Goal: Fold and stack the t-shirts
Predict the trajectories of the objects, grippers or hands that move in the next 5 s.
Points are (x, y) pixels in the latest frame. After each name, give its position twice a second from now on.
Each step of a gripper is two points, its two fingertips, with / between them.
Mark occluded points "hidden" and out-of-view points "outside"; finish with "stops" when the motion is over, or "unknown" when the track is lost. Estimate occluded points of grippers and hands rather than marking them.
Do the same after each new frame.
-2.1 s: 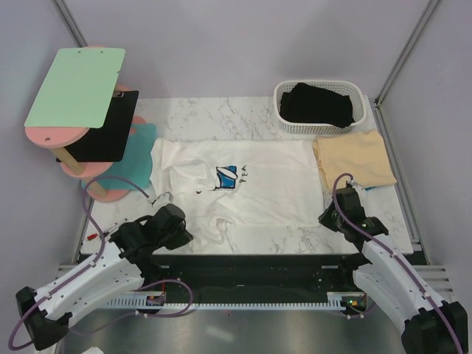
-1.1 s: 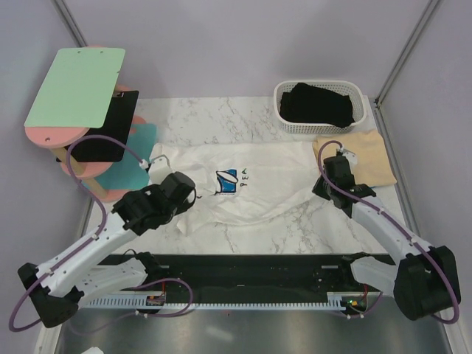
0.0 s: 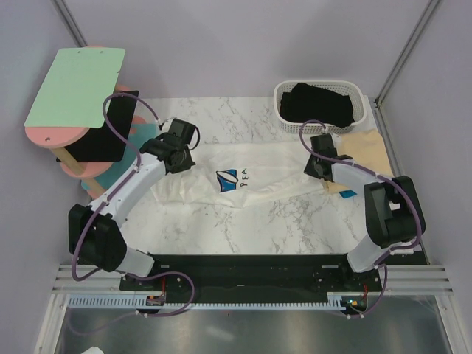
robot's left gripper: (184, 166)/(184, 166) (184, 160)/(184, 160) (176, 149)/(191, 145) (178, 157)/(201, 153) (179, 182)/(197, 179) (188, 180)/(188, 180) (200, 150)/(200, 150) (199, 152)/(219, 147) (190, 164)/(190, 164) (179, 173)/(179, 173) (170, 178)/(170, 178)
robot's right gripper: (310, 171)/(310, 171) (313, 165)/(313, 165) (301, 157)/(322, 165) (301, 151)/(322, 159) (299, 158)/(320, 166) (298, 159)/(319, 166) (297, 161)/(318, 168) (296, 164)/(317, 170) (303, 165)/(303, 165) (295, 165)/(295, 165) (296, 159)/(296, 159)

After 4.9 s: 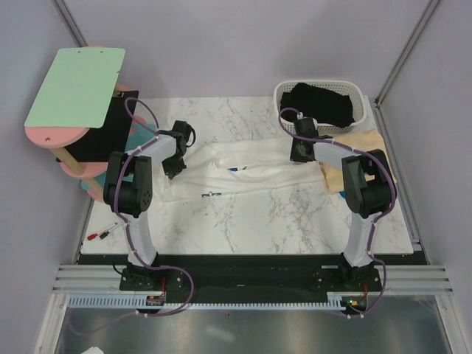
white printed t-shirt: (236, 168) (236, 168) (236, 168) (236, 168) (240, 168) (251, 170) (245, 174) stops
robot's left gripper: (170, 177)/(170, 177) (173, 176)/(173, 176) (198, 180)/(198, 180) (196, 192)/(196, 192) (193, 185)/(193, 185) (198, 159)/(198, 159) (207, 151)/(207, 151) (232, 186)/(232, 186) (243, 213)/(243, 213) (239, 231)/(239, 231) (214, 232)/(214, 232)
robot's right gripper: (296, 159)/(296, 159) (296, 160)/(296, 160) (291, 154)/(291, 154) (281, 144)/(281, 144) (289, 155)/(289, 155) (286, 189)/(286, 189) (260, 196)/(260, 196) (244, 140)/(244, 140) (245, 138)/(245, 138) (243, 139)/(243, 139) (256, 134)/(256, 134)

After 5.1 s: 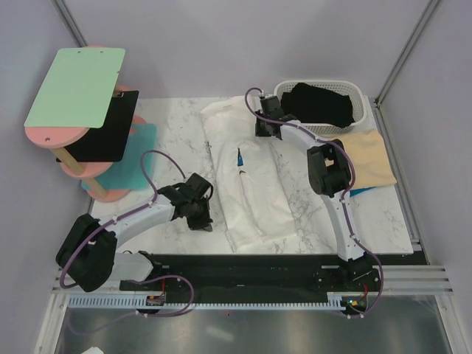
robot's left gripper: (211, 229)/(211, 229) (218, 219)/(218, 219) (231, 226)/(231, 226) (215, 220)/(232, 216) (206, 215)/(223, 209) (204, 219)/(221, 214) (204, 221)/(220, 216) (203, 222)/(221, 216) (220, 233)/(234, 230) (236, 240)/(242, 238) (233, 240)/(233, 240)
robot's right gripper: (258, 133)/(258, 133) (261, 134)/(261, 134) (246, 175)/(251, 173) (261, 221)/(272, 215) (255, 237)/(265, 230) (261, 227)/(261, 227) (259, 227)/(259, 227) (268, 239)/(278, 235) (281, 218)/(300, 218) (292, 227)/(302, 228) (289, 231)/(289, 231)

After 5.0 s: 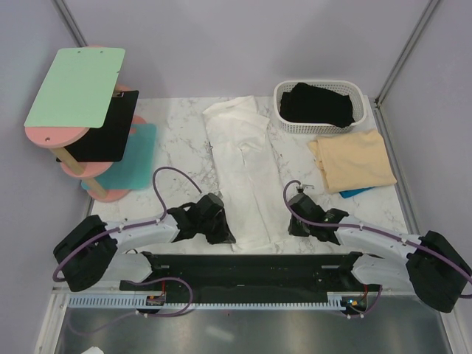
white printed t-shirt: (247, 175) (245, 168) (243, 161) (241, 155) (241, 152) (241, 152) (241, 152) (242, 157) (244, 170) (245, 167) (246, 153)
robot's left gripper: (234, 240)/(234, 240) (223, 241)/(223, 241) (224, 214)/(224, 214) (218, 184)/(218, 184) (215, 171)/(219, 169) (201, 171)/(220, 162) (205, 199)/(219, 193) (217, 198)/(217, 198) (222, 217)/(222, 217) (222, 188)/(222, 188) (220, 150)/(220, 150)
robot's right gripper: (289, 229)/(289, 229) (271, 239)/(271, 239) (260, 206)/(260, 206) (270, 173)/(270, 173) (267, 156)/(269, 156) (267, 142)/(291, 143) (271, 182)/(286, 183) (272, 190)/(272, 190) (273, 218)/(273, 218) (269, 186)/(269, 186) (276, 148)/(276, 148)

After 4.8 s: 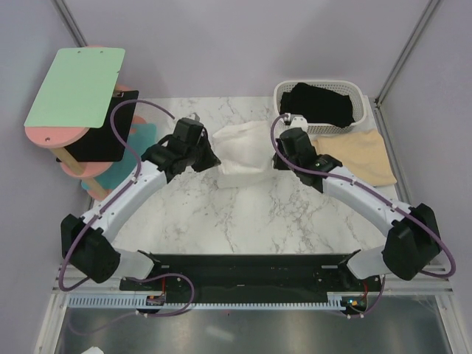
white printed t-shirt: (245, 155) (249, 148) (248, 139) (248, 139) (248, 139) (248, 139) (246, 141) (245, 144) (248, 163) (248, 166) (249, 167)
robot's left gripper: (219, 162)/(219, 162) (219, 139)/(219, 139) (205, 138)/(220, 129) (217, 162)/(236, 155) (233, 154)/(233, 154) (236, 146)/(236, 146) (233, 143)/(233, 143) (229, 149)/(229, 149) (233, 136)/(233, 136) (220, 152)/(229, 148) (213, 162)/(227, 157)
robot's right gripper: (275, 157)/(275, 157) (270, 129)/(270, 129) (249, 106)/(266, 107) (263, 112)/(285, 113) (276, 124)/(276, 124) (268, 137)/(268, 137) (262, 136)/(262, 136) (263, 147)/(263, 147) (262, 178)/(262, 178) (281, 157)/(306, 155) (320, 180)/(339, 175)

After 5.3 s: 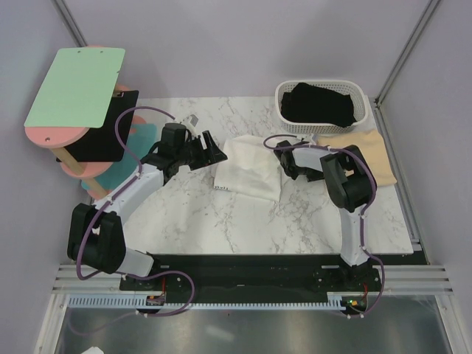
white printed t-shirt: (249, 167) (249, 167) (246, 167) (242, 167) (241, 167) (236, 167) (224, 167) (224, 167) (224, 168) (225, 170) (225, 172)
folded yellow t-shirt: (353, 161) (354, 161) (329, 162) (309, 158) stops
robot's left gripper: (211, 162)/(226, 157) (209, 161)/(224, 156) (204, 164)/(220, 159) (197, 167)/(216, 161) (198, 183)/(215, 177) (211, 176)/(211, 176) (194, 175)/(194, 175) (183, 184)/(202, 174) stops
robot's right gripper: (328, 177)/(345, 172) (334, 178)/(334, 178) (297, 176)/(297, 176) (280, 174)/(288, 171) (267, 157)/(286, 152) (266, 168)/(289, 163) (248, 165)/(271, 162) (241, 176)/(262, 175) (242, 177)/(263, 175) (236, 174)/(239, 174) (249, 170)/(249, 170)

